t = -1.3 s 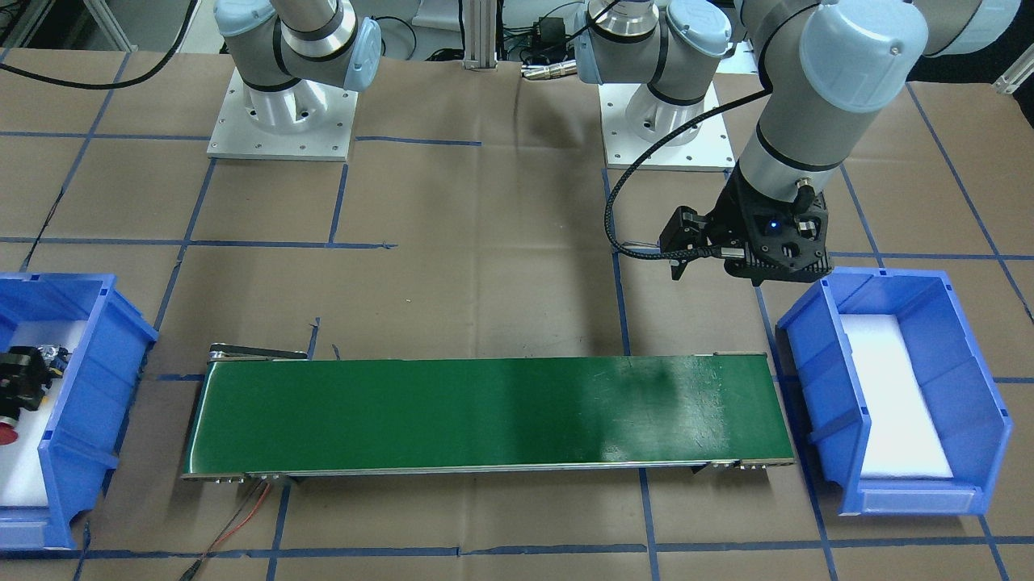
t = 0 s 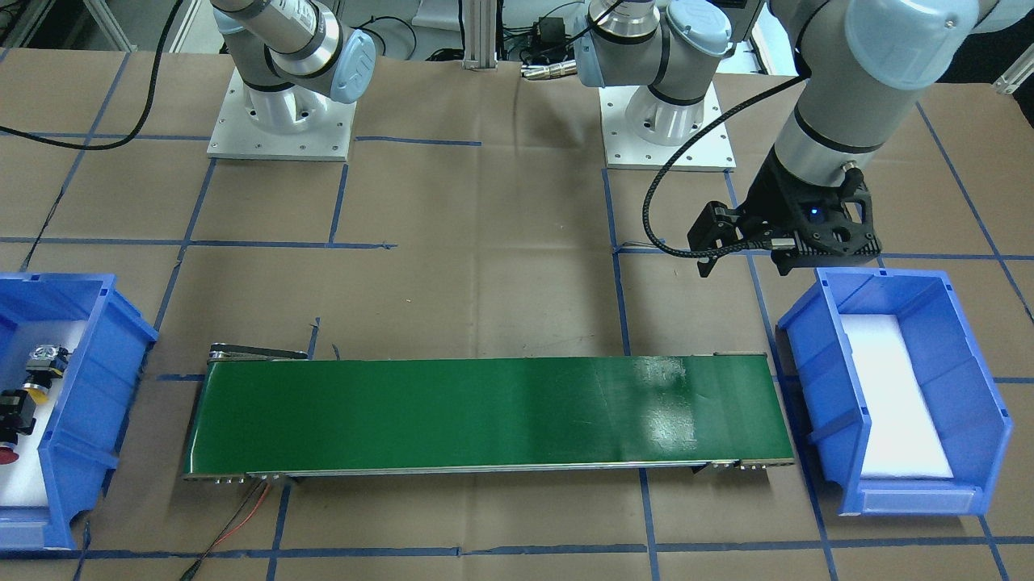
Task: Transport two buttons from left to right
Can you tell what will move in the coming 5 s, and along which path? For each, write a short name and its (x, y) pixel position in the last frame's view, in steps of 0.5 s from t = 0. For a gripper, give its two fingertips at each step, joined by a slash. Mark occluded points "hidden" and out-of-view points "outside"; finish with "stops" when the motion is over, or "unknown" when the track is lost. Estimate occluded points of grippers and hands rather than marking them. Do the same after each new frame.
robot's left gripper: (776, 270)/(705, 271) (738, 253)/(665, 255) (739, 251)/(666, 251) (740, 251)/(668, 251) (741, 251)/(669, 251) (741, 251)/(668, 250) (750, 252)/(677, 251) stops
robot's right gripper: (27, 431)/outside (46, 436)/(14, 437) (52, 439)/outside (23, 415)/outside (39, 312)/outside (211, 229)/(124, 221) (321, 201)/(240, 194) (337, 201)/(258, 197) stops

